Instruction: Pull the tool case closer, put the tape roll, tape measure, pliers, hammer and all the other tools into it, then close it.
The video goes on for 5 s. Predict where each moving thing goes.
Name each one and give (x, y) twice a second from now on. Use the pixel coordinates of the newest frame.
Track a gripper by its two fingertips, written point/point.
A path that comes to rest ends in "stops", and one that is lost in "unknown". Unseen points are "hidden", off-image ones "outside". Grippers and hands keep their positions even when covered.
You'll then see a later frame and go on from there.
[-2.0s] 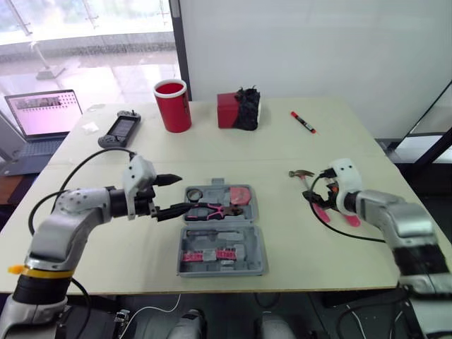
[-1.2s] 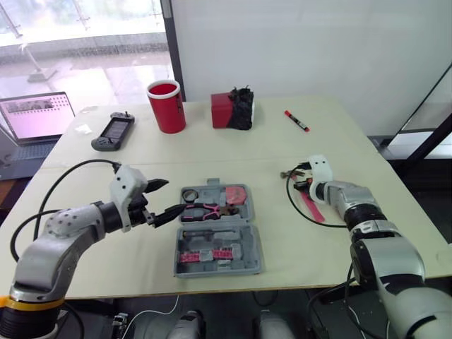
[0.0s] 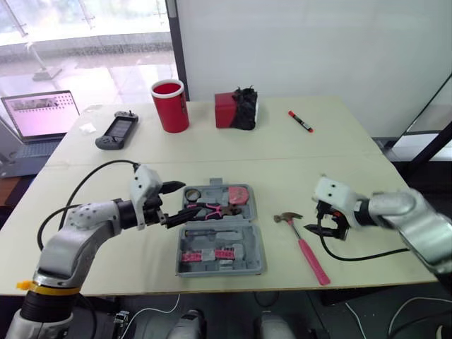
pink-handled hammer: (304, 246) (304, 252) (304, 258) (303, 251) (300, 234) (297, 217) (297, 214) (291, 208) (277, 192) (258, 209) (240, 226)
left gripper: (186, 184)/(201, 209) (181, 187)/(197, 211) (176, 189)/(193, 213) (177, 190)/(194, 215) (183, 191)/(198, 217) (189, 191)/(202, 220) (194, 204)/(203, 236) (190, 205)/(199, 237) (182, 208)/(190, 239) (167, 217)/(178, 246) (153, 225)/(166, 253)
right gripper: (304, 227)/(320, 212) (305, 235)/(317, 226) (307, 244)/(314, 241) (307, 240)/(315, 238) (307, 228)/(318, 225) (306, 216)/(321, 211) (295, 225)/(313, 213) (300, 220)/(306, 216) (290, 202)/(295, 198) (270, 216)/(273, 212) (250, 230)/(252, 225)

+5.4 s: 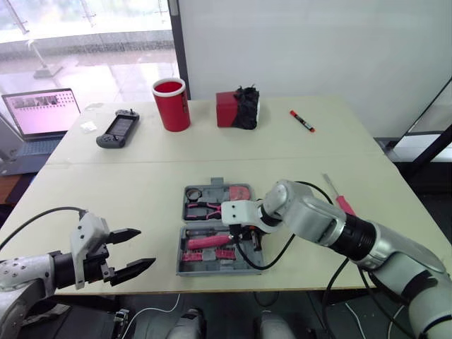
left gripper: (141, 232)/(156, 259) (137, 243)/(151, 271) (137, 242)/(150, 269) (141, 237)/(153, 263) (142, 237)/(154, 263) (143, 237)/(155, 265) (90, 240)/(113, 254) (37, 242)/(71, 243) (78, 232)/(105, 244) (128, 205)/(145, 229) (136, 198)/(153, 224)
right gripper: (234, 241)/(234, 236) (228, 243)/(229, 238) (226, 238)/(227, 233) (219, 225)/(220, 221) (215, 241)/(216, 238) (217, 242)/(218, 239) (278, 241)/(293, 237) (339, 240)/(368, 236) (341, 221)/(371, 215) (328, 208)/(349, 201) (326, 205)/(335, 201)

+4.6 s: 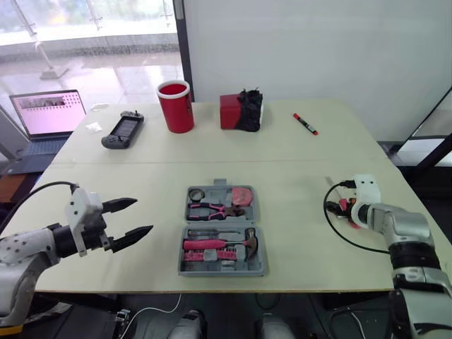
pink-handled screwdriver: (343, 203) (334, 209) (311, 224) (294, 232) (294, 234) (294, 234) (296, 235) (300, 237) (302, 236) (299, 225) (292, 215)
left gripper: (138, 200)/(153, 226) (138, 199)/(154, 224) (146, 200)/(160, 225) (152, 201)/(166, 226) (154, 203)/(168, 228) (151, 204)/(167, 228) (147, 205)/(164, 229) (143, 206)/(161, 230) (153, 199)/(170, 223) (156, 198)/(172, 222) (153, 207)/(166, 232)
right gripper: (326, 206)/(345, 198) (323, 208)/(331, 204) (304, 222)/(311, 219) (281, 232)/(294, 226) (282, 228)/(300, 217) (294, 219)/(307, 208) (285, 225)/(298, 220) (296, 235)/(301, 239) (291, 228)/(297, 224) (287, 228)/(305, 215) (283, 217)/(295, 208)

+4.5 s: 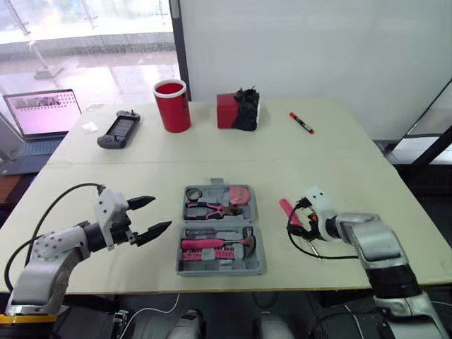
pink-handled screwdriver: (299, 225) (292, 215) (285, 204) (248, 230) (229, 254) (217, 264) stops
left gripper: (156, 198)/(172, 222) (153, 207)/(166, 232) (150, 216)/(161, 243) (142, 235)/(153, 265) (140, 248)/(149, 280) (139, 252)/(148, 285) (138, 249)/(147, 283) (141, 240)/(151, 272) (147, 237)/(155, 268) (147, 236)/(154, 268) (142, 222)/(151, 245)
right gripper: (287, 228)/(305, 215) (283, 217)/(295, 208) (280, 206)/(284, 200) (247, 233)/(248, 227) (225, 256)/(225, 250) (214, 265)/(214, 260) (210, 264)/(211, 257) (204, 245)/(205, 237) (195, 247)/(196, 244) (200, 260)/(201, 257) (242, 237)/(243, 234)

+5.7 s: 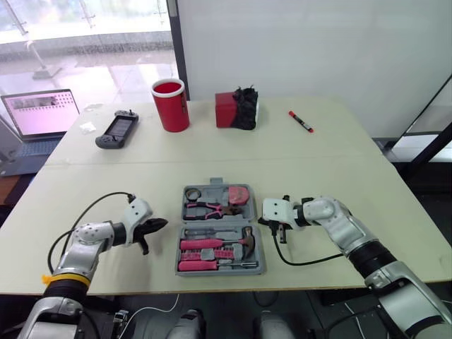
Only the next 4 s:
pink-handled hammer: (219, 244) (219, 244) (220, 249) (221, 253) (221, 254) (221, 254) (218, 253) (217, 253) hidden
pink-handled screwdriver: (215, 266) (215, 266) (217, 272) (217, 277) (218, 279) (218, 279) (215, 278) (215, 278) hidden
grey tool case: (220, 230) (220, 230) (222, 235) (222, 239) (222, 241) (221, 241) (218, 238) (217, 243) (224, 257)
pink and black pliers: (213, 211) (213, 211) (214, 215) (214, 219) (215, 220) (213, 221) (209, 219) (208, 223) hidden
black tape roll: (194, 195) (194, 195) (194, 198) (194, 201) (194, 203) (192, 203) (187, 200) (182, 212) hidden
pink tape measure: (239, 196) (239, 196) (240, 199) (241, 202) (241, 203) (239, 203) (236, 199) (240, 210) hidden
left gripper: (167, 220)/(168, 222) (184, 222)/(186, 224) (186, 227)/(187, 230) (180, 227)/(181, 230) (184, 237)/(185, 240) (200, 256)/(201, 259) (206, 264)/(208, 267) (167, 244)/(168, 246) (135, 234)/(137, 236)
right gripper: (258, 222)/(259, 220) (249, 222)/(250, 220) (251, 227)/(252, 225) (257, 230)/(259, 227) (262, 223)/(269, 215) (248, 208)/(257, 202) (231, 190)/(240, 194) (236, 193)/(243, 196) (260, 237)/(265, 218)

